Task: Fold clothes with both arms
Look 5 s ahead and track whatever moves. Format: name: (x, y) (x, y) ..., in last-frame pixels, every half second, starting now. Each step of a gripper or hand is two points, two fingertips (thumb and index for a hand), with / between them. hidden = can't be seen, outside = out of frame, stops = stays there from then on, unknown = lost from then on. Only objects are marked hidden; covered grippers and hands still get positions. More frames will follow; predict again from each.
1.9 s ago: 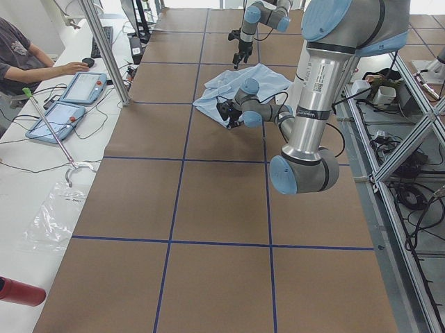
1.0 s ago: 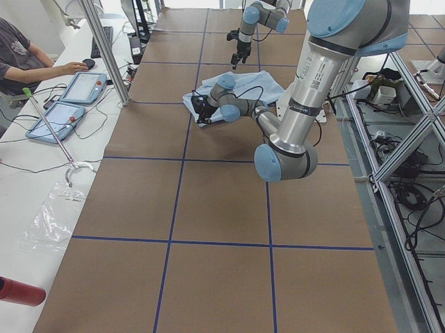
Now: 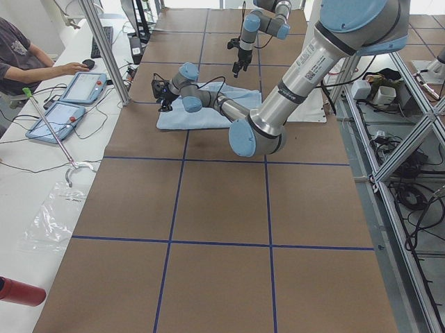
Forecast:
robot's left gripper: (160, 111)/(158, 103) (174, 109)/(171, 92) (176, 108)/(174, 92) (177, 108)/(174, 92) (177, 109)/(175, 93) (178, 107)/(175, 90) (182, 108)/(179, 91) stops
robot's right gripper: (236, 78)/(244, 72) (249, 90)/(252, 81) (251, 95)/(250, 85) (244, 92)/(241, 82) (237, 87)/(235, 76) (237, 85)/(240, 76) (241, 90)/(251, 86) (248, 94)/(259, 91) (250, 94)/(261, 92) (252, 95)/(263, 93) (254, 96)/(263, 94)

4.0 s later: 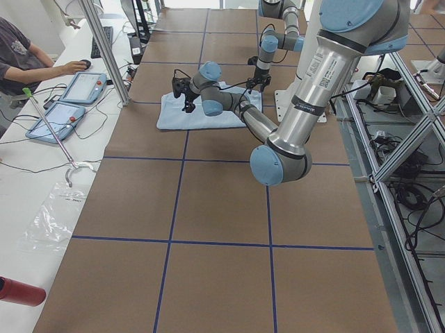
robot's left gripper: (183, 110)/(181, 94) (183, 110)/(181, 94) (183, 110)/(181, 94) (184, 110)/(181, 94) (189, 110)/(185, 94) (230, 116)/(223, 101) (260, 124)/(251, 112) (263, 128)/(254, 116) (263, 127)/(256, 117) (261, 124)/(258, 120) (260, 117)/(260, 117)
robot's right gripper: (250, 94)/(261, 92) (253, 95)/(263, 93) (254, 96)/(263, 94) (257, 95)/(258, 95) (257, 94)/(257, 94) (259, 93)/(259, 93) stops

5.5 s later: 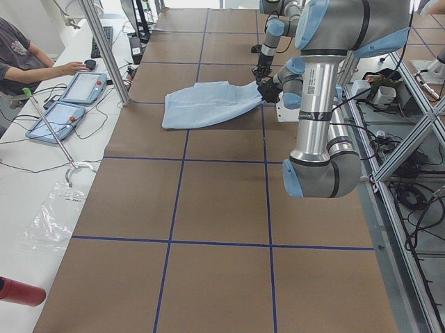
light blue shirt: (209, 105) (204, 106) (198, 107) (194, 106) (191, 105) stops
robot's left gripper: (262, 100)/(261, 100) (241, 91)/(241, 91) (208, 99)/(208, 99) (187, 108)/(187, 108) (173, 116)/(173, 116) (169, 118)/(169, 118) (167, 120)/(166, 120) (163, 124)/(161, 119) (164, 125)/(160, 114) (170, 123)/(170, 112) (170, 128)/(173, 116)
robot's right gripper: (258, 85)/(258, 85) (240, 75)/(240, 75) (212, 77)/(212, 77) (189, 84)/(189, 84) (176, 85)/(176, 85) (172, 88)/(172, 88) (170, 90)/(170, 90) (164, 91)/(169, 90) (159, 89)/(172, 87) (172, 78)/(182, 72) (182, 56)/(189, 50)

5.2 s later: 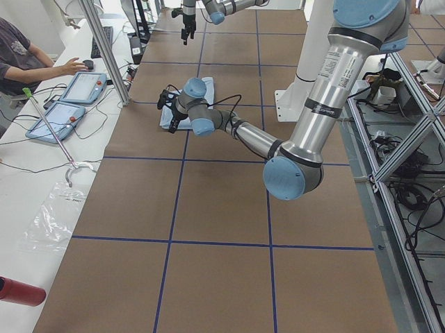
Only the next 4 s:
reacher stick with green handle: (55, 136) (55, 136) (55, 136) (56, 136) (58, 136) (55, 131) (51, 127) (32, 87) (19, 57)
person's right hand: (81, 65)/(88, 68) (73, 61)/(80, 65) (64, 57)/(71, 61) (51, 68)/(56, 72) (35, 85)/(38, 89) (36, 84)/(39, 89) (37, 84)/(40, 88) (37, 81)/(41, 85) (37, 79)/(42, 83)
person's left hand: (72, 61)/(79, 58) (66, 58)/(73, 56) (60, 56)/(68, 55) outside outside outside outside outside outside
robot's left gripper: (170, 131)/(175, 118) (172, 147)/(182, 131) (172, 155)/(184, 139) (175, 155)/(187, 140) (173, 167)/(187, 152) (172, 194)/(186, 177) (179, 198)/(192, 180) stops
robot's right gripper: (186, 46)/(192, 40) (202, 27)/(205, 21) (214, 18)/(216, 12) (216, 13)/(218, 7) (217, 12)/(218, 6) stops

